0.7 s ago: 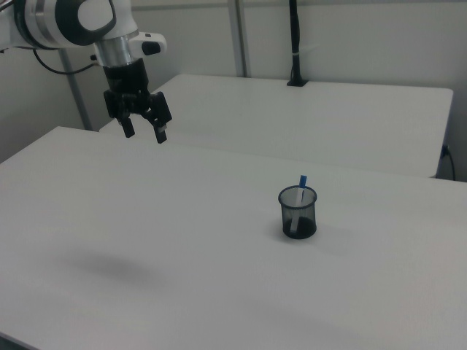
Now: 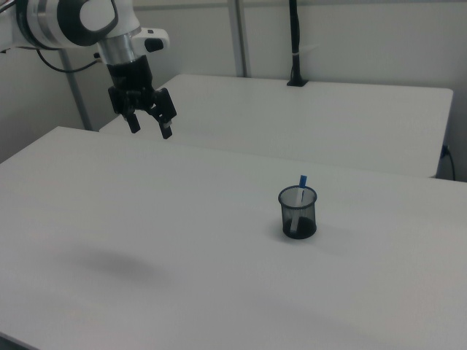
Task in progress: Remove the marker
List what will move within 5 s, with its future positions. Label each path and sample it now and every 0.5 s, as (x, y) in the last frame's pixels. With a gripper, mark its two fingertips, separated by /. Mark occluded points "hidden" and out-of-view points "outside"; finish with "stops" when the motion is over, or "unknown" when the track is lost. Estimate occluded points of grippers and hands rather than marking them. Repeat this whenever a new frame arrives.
blue and white marker: (298, 206) (298, 206) (298, 206) (298, 206) (298, 206) (299, 200) (301, 186) (291, 181) (259, 191) (227, 202) (219, 213)
gripper: (168, 137)/(138, 132) (209, 137)/(179, 132) (263, 159)/(234, 152) (299, 173)/(271, 165) (314, 181)/(295, 176) (310, 183)/(303, 181) (311, 177)/(305, 176) (307, 139)/(301, 138) (255, 148)/(249, 148) (222, 174)/(216, 174) (222, 188)/(206, 186)

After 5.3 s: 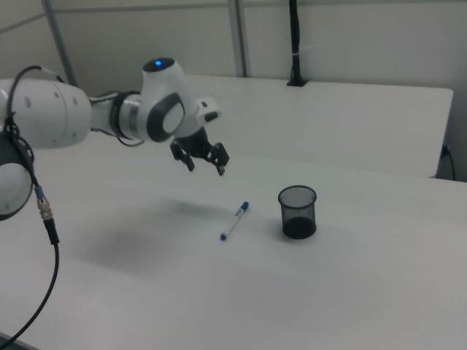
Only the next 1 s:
blue and white marker: (235, 221) (254, 226) (273, 231)
gripper: (221, 175)/(194, 171) (171, 150)/(142, 146) (140, 134)/(109, 130)

